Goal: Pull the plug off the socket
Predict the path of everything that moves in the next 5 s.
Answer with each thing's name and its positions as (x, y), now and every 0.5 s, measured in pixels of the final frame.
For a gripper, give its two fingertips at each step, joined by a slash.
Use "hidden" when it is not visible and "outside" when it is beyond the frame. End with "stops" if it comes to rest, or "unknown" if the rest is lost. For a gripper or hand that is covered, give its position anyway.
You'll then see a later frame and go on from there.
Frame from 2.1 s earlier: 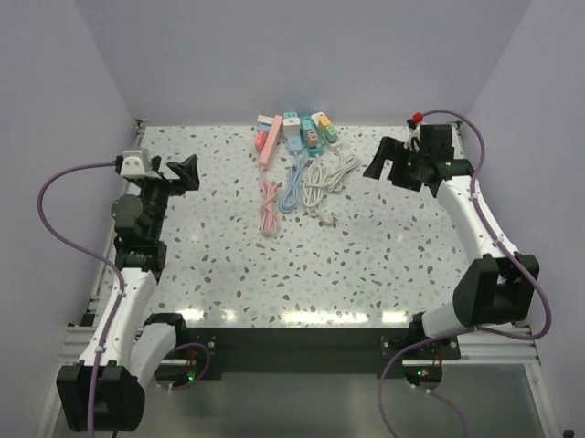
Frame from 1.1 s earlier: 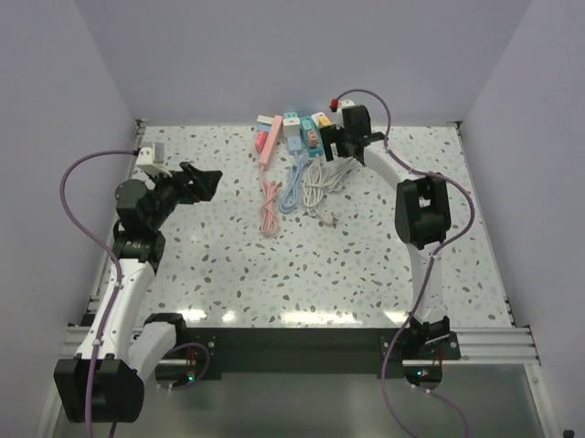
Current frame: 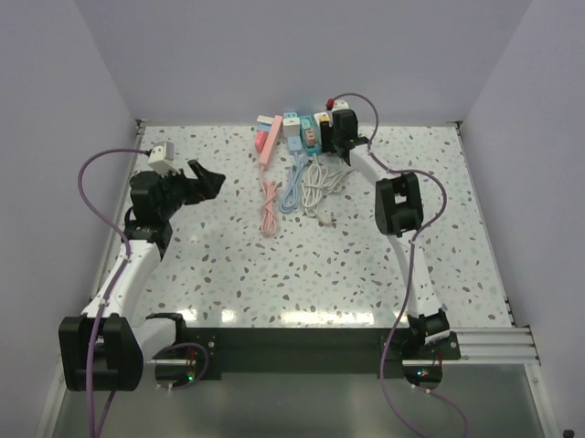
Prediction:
white power strip: (324, 130) hidden (341, 221) (334, 220) (329, 217) (326, 218) (322, 221) (317, 226) (315, 233) (315, 237) (313, 239)
yellow plug: (324, 120) hidden (350, 211) (348, 213) (343, 210) (340, 211) (335, 212) (329, 218) (328, 227) (329, 233) (326, 235)
robot's left gripper: (199, 180)/(223, 176) (217, 190)/(240, 190) (272, 232)/(290, 232) (305, 231)/(317, 226) (318, 221)/(327, 216) (325, 216)/(330, 210) (324, 219)/(327, 213) (305, 217)/(308, 212) (311, 229)/(313, 226) (313, 231)/(314, 228) (316, 234)/(318, 227)
robot's right gripper: (326, 145)/(338, 143) (353, 193)/(368, 193) (337, 247)/(347, 255) (332, 232)/(338, 240) (328, 232)/(332, 239) (325, 235)/(329, 242) (323, 235)/(331, 246) (337, 222)/(350, 232) (334, 212)/(347, 213) (323, 228)/(326, 228) (319, 230)/(322, 230)

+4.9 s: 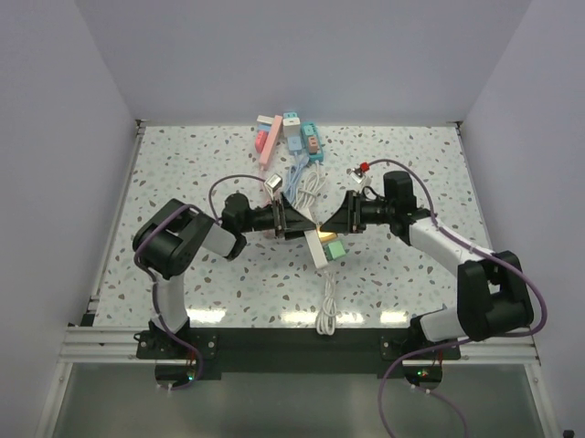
yellow plug: (326, 235) (332, 229) (361, 216) (409, 203) (410, 210) hidden hidden hidden hidden (409, 211) hidden
green plug: (335, 250) (332, 248) (330, 247) (327, 248) (325, 246) (332, 241) (332, 241) (330, 240) (333, 231) (339, 220) (339, 237)
robot's left gripper: (314, 232)/(316, 226) (315, 236)/(317, 227) (304, 237)/(306, 233) (301, 234)/(304, 233) (300, 230)/(305, 230) (310, 223)/(311, 223) (312, 226)/(312, 222) (308, 224)/(308, 219) (301, 242)/(302, 233) (302, 243)/(302, 234) (304, 210)/(305, 210)
robot's right gripper: (320, 229)/(323, 230) (319, 230)/(322, 231) (344, 208)/(349, 210) (407, 198)/(414, 203) (405, 187)/(426, 204) (336, 217)/(348, 223) (317, 232)/(324, 230) (322, 243)/(324, 243) (334, 227)/(337, 229) (337, 215)/(340, 218) (329, 244)/(334, 246)

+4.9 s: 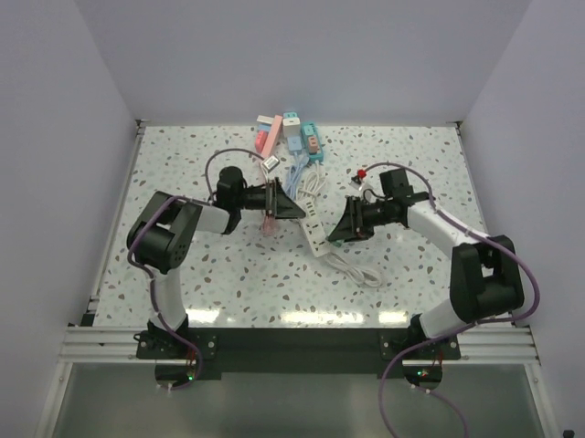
white power strip: (313, 228) (311, 230) (289, 220) (204, 219) (175, 220) (170, 224) (170, 224) (170, 226) (152, 252) (150, 258) (150, 258)
yellow plug: hidden (409, 211) (412, 210) hidden hidden (417, 200) hidden hidden hidden hidden (417, 200)
green plug: (336, 239) (354, 222) (391, 214) (409, 213) (412, 211) (412, 211) (412, 211) hidden hidden hidden (412, 211)
teal power strip: (312, 142) (312, 142) (312, 142) (312, 142) (312, 142) (312, 142) (312, 142) (312, 142) (312, 142) (314, 150) (323, 197)
light teal plug: (309, 131) (309, 131) (309, 131) (309, 131) (309, 131) (309, 131) (309, 131) (309, 131) (309, 131) (312, 139) (321, 187)
dusty pink plug: (313, 143) (313, 143) (313, 143) (313, 143) (313, 143) (313, 143) (313, 143) (313, 143) (313, 143) (315, 151) (323, 201)
robot's left gripper: (304, 216)/(305, 214) (300, 216)/(302, 215) (278, 209)/(281, 208) (191, 205)/(197, 200) (160, 207)/(168, 202) (145, 215)/(167, 201) (216, 197)/(216, 197) (217, 236)/(217, 236) (167, 238)/(167, 238) (180, 213)/(180, 213) (220, 204)/(220, 204)
robot's right gripper: (330, 238)/(334, 240) (348, 221)/(354, 223) (386, 211)/(393, 215) (406, 211)/(413, 216) (404, 206)/(422, 218) (407, 180)/(431, 199) (333, 202)/(354, 206) (314, 213)/(335, 213) (310, 199)/(333, 200) (312, 192)/(313, 192) (329, 259)/(329, 259)

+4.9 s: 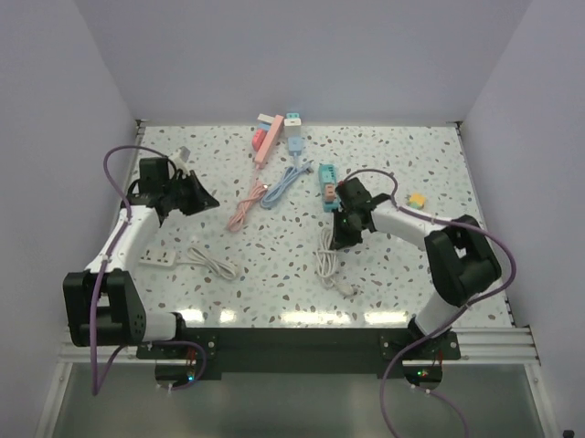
teal power strip: (329, 188) (285, 254) (282, 257) (281, 257) (285, 251) (286, 245) (279, 246) (280, 243) (282, 240) (283, 236) (286, 231)
light teal plug: (327, 178) (283, 245) hidden hidden hidden hidden hidden hidden (370, 198) (385, 206) hidden
dusty pink plug: (329, 192) (286, 262) (284, 264) (284, 264) (288, 259) (295, 254) (289, 255) (290, 253) (291, 251) (291, 248) (293, 243)
robot's left gripper: (218, 203)/(218, 203) (232, 218)/(232, 218) (232, 220)/(233, 220) (232, 222)/(232, 221) (238, 225)/(243, 223) (259, 226)/(273, 219) (275, 228)/(286, 222) (280, 224)/(287, 221) (284, 224)/(291, 221) (287, 217)/(294, 215) (291, 211)/(297, 209)
robot's right gripper: (332, 248)/(332, 248) (297, 325)/(312, 318) (260, 263)/(287, 247) (272, 248)/(285, 239) (272, 249)/(279, 245) (279, 237)/(287, 236) (274, 236)/(281, 236) (283, 226)/(290, 227) (361, 193)/(367, 197) (381, 195)/(396, 207) (335, 190)/(357, 196)

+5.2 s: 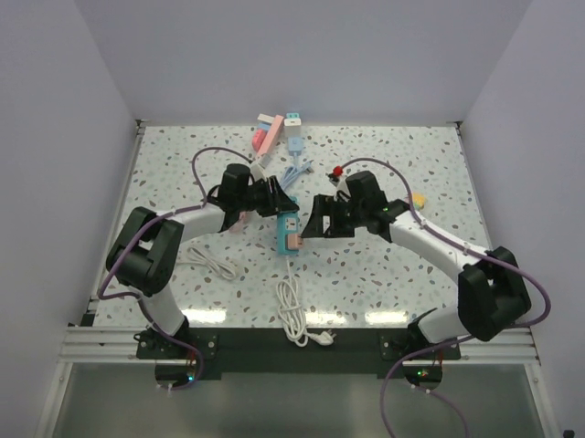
white power strip: hidden hidden hidden hidden (149, 258) (141, 257) stops
teal power strip: (288, 228) (287, 229) (287, 232) (278, 236) (227, 219) (184, 245) (177, 250) (174, 255) stops
dusty pink plug: (294, 241) (294, 242) (298, 241) (331, 217) (402, 202) (403, 199) hidden hidden hidden hidden (397, 203)
light blue power strip: (294, 136) (294, 136) (294, 136) (294, 136) (294, 136) (294, 136) (294, 136) (294, 136) (295, 138) (305, 160) (317, 208)
white cube adapter: (292, 127) (292, 127) (292, 127) (292, 127) (292, 127) (292, 127) (292, 127) (292, 127) (293, 128) (302, 151) (315, 200)
teal USB charger plug: (292, 116) (292, 116) (292, 116) (292, 116) (292, 116) (292, 116) (292, 116) (292, 116) (293, 118) (298, 141) (310, 188)
robot's left gripper: (292, 209)/(298, 207) (292, 210)/(298, 208) (290, 213)/(297, 211) (289, 220)/(295, 219) (223, 199)/(230, 195) (167, 232)/(173, 225) (146, 236)/(168, 214) (173, 212)/(192, 197) (180, 218)/(198, 205) (211, 217)/(227, 207) (235, 218)/(251, 208)
robot's right gripper: (303, 234)/(323, 234) (285, 250)/(302, 248) (287, 249)/(293, 248) (328, 217)/(334, 217) (396, 201)/(404, 204) (401, 195)/(412, 201) (377, 161)/(398, 171) (292, 179)/(312, 186) (277, 174)/(286, 179) (313, 206)/(314, 207) (327, 276)/(349, 276)

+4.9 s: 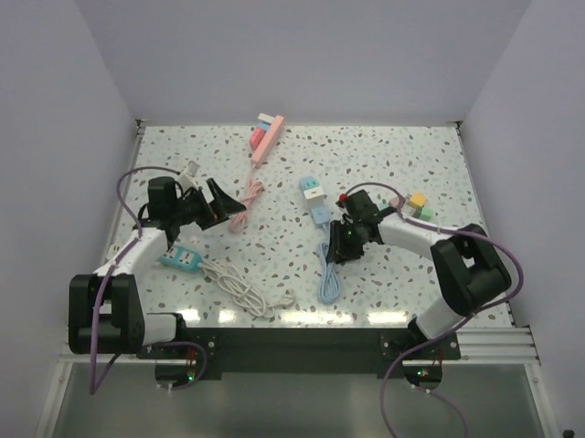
light blue power strip: (316, 204) (320, 217) (319, 219) (319, 219) (314, 216) (305, 222) (303, 226) (305, 229) (304, 233) (295, 238) (294, 240)
white cube adapter: (314, 196) (318, 210) (316, 209) hidden hidden hidden (308, 218) (313, 220) hidden hidden hidden
teal USB charger plug: (309, 184) (313, 198) (313, 200) hidden (308, 201) (302, 205) (302, 209) (306, 211) (307, 216) (301, 220) (301, 224)
robot's left gripper: (229, 217)/(245, 207) (238, 215)/(255, 206) (242, 216)/(259, 206) (252, 222)/(269, 212) (267, 210)/(284, 199) (286, 200)/(305, 192) (294, 200)/(301, 198) (303, 198)/(309, 196) (293, 209)/(300, 207) stops
robot's right gripper: (327, 261)/(336, 262) (320, 237)/(348, 233) (308, 216)/(336, 208) (311, 220)/(327, 215) (310, 221)/(325, 218) (300, 221)/(315, 220) (297, 225)/(311, 224) (311, 224)/(323, 224) (329, 214)/(341, 214) (367, 193)/(383, 198) (383, 176)/(399, 184)

